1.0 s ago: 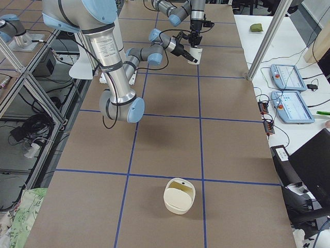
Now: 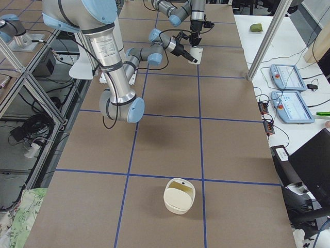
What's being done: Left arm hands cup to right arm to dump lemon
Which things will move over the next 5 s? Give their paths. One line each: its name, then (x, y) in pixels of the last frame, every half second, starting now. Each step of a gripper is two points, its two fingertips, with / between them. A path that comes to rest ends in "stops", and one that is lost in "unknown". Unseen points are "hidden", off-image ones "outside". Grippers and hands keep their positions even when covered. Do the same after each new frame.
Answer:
white cup: (195, 55) (204, 46) (214, 40) (218, 35) (209, 29) (200, 25) (191, 26) (183, 28) (177, 28) stops
robot's left gripper: (192, 55)/(192, 55) (200, 47)/(200, 47) (210, 40)/(211, 40) (215, 35)/(215, 35) (207, 29)/(207, 29) (193, 24)/(193, 24) (182, 24)/(182, 24) (176, 28)/(176, 29) (174, 27)/(174, 29) (183, 17)/(182, 22) (195, 6)/(194, 11)
robot's right gripper: (192, 58)/(197, 62) (192, 58)/(197, 62) (193, 56)/(198, 61) (201, 58)/(207, 65) (204, 65)/(209, 76) (200, 80)/(204, 91) (186, 97)/(191, 109) (180, 103)/(186, 115) (179, 106)/(184, 119) (172, 123)/(178, 137) (173, 141)/(178, 157)

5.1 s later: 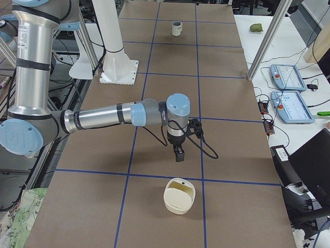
robot's left gripper: (195, 5)/(194, 11) (198, 2)/(199, 7) (197, 0)/(197, 6) outside/(190, 3) outside/(186, 2) stops
robot's right gripper: (173, 144)/(178, 160) (173, 148)/(177, 165) (177, 146)/(179, 163) (179, 144)/(181, 161) (179, 143)/(181, 160) (179, 142)/(181, 159) (181, 141)/(183, 158) (181, 139)/(184, 156) (180, 138)/(183, 155) stops

